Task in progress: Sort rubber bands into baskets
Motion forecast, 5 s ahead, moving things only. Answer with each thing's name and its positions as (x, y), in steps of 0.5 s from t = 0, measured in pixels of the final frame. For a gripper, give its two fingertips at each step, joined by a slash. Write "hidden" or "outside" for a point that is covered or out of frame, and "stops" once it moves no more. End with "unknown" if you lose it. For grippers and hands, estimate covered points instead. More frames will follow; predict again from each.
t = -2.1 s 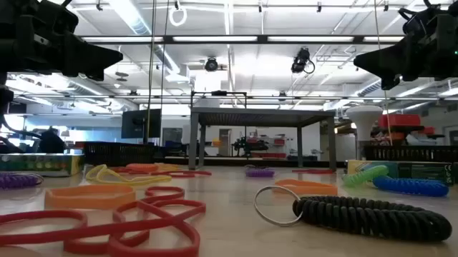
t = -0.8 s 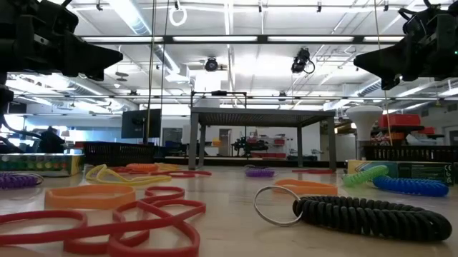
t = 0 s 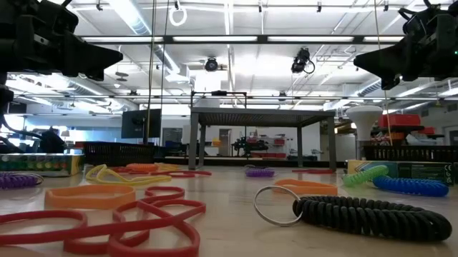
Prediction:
black plastic basket: (413, 158) (413, 158) (413, 158) (413, 158) (413, 158) (413, 158) (411, 154) (383, 104) (315, 68) (301, 93) (295, 100)
robot's right gripper: (355, 60)/(353, 63) (363, 17)/(361, 21) (336, 35)/(336, 35) (381, 103)/(381, 103) (389, 133)/(390, 130) (390, 153)/(391, 150) (390, 151)/(390, 151) (349, 76)/(349, 76) (291, 39)/(291, 40) (283, 81)/(284, 82) (270, 87)/(276, 88)

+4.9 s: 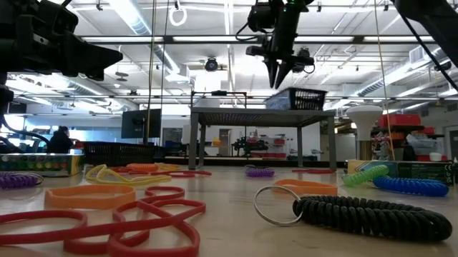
robot's right gripper: (272, 88)/(277, 88) (290, 70)/(294, 71) (301, 92)/(298, 91) (301, 98)/(299, 97) (307, 94)/(306, 94) (311, 93)/(310, 93) (312, 93)/(311, 93) (313, 94)/(312, 93) (313, 92)/(310, 91) (303, 70)/(301, 69) (260, 89)/(260, 89)

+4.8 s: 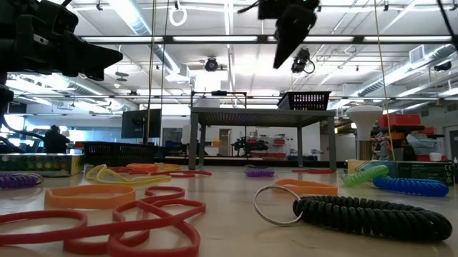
robot's right gripper: (275, 69)/(275, 69) (250, 106)/(250, 106) (250, 108)/(250, 108) (246, 103)/(246, 103) (269, 85)/(268, 85) (331, 113)/(331, 113) (390, 109)/(389, 109) outside outside outside outside

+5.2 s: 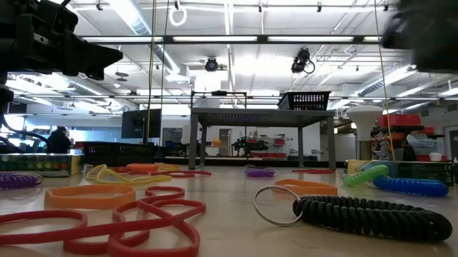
black plastic basket: (438, 39) (283, 106) (259, 147) (262, 156) (252, 129) (240, 95) (228, 60) (247, 87) (255, 94) (257, 98) (258, 99)
robot's right gripper: outside (278, 108)/(279, 109) (285, 127)/(293, 131) (305, 94)/(299, 103) (294, 134)/(284, 134) (263, 91)/(263, 92) (237, 39)/(236, 39) (254, 76)/(254, 76) (262, 86)/(261, 85) (263, 85)/(262, 84) (261, 77)/(260, 76)

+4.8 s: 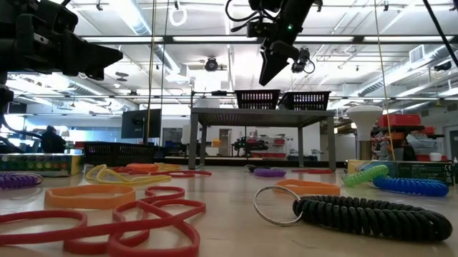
robot's left gripper: (122, 56)/(120, 55) (122, 57)/(120, 55) (122, 57)/(120, 55) (122, 57)/(120, 55) (122, 57)/(120, 55) (122, 52)/(120, 51) (125, 27)/(124, 23) (124, 90)/(125, 89) (115, 117)/(120, 116) (109, 138)/(116, 139) (128, 136)/(134, 134)
robot's right gripper: (262, 85)/(261, 83) (244, 59)/(244, 60) (221, 84)/(221, 85) (254, 113)/(254, 113) (248, 124)/(248, 124) (234, 104)/(234, 105) (230, 95)/(230, 95) (227, 91)/(227, 91) (227, 83)/(227, 83) (223, 75)/(223, 75) (222, 72)/(222, 73)

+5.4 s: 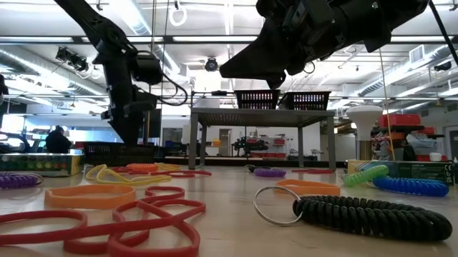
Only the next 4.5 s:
black plastic basket: (119, 155) (122, 130) (129, 101) (147, 81) (166, 145) (179, 151) (179, 156) (178, 154) (177, 151) (156, 152)
robot's left gripper: (129, 146)/(134, 146) (122, 146)/(122, 146) (116, 78)/(115, 78) (114, 72)/(112, 72) (132, 128)/(127, 129) (157, 92)/(141, 97) (183, 88)/(187, 74) (203, 134)/(215, 126) (194, 145)/(197, 145) (159, 133)/(155, 134)
robot's right gripper: (222, 72)/(222, 72) (222, 72)/(222, 72) (246, 52)/(246, 52) (263, 26)/(263, 27) (264, 25)/(263, 25) (263, 24)/(263, 25) (266, 36)/(265, 36) (281, 66)/(281, 66) (287, 70)/(287, 71) (287, 71)/(287, 71)

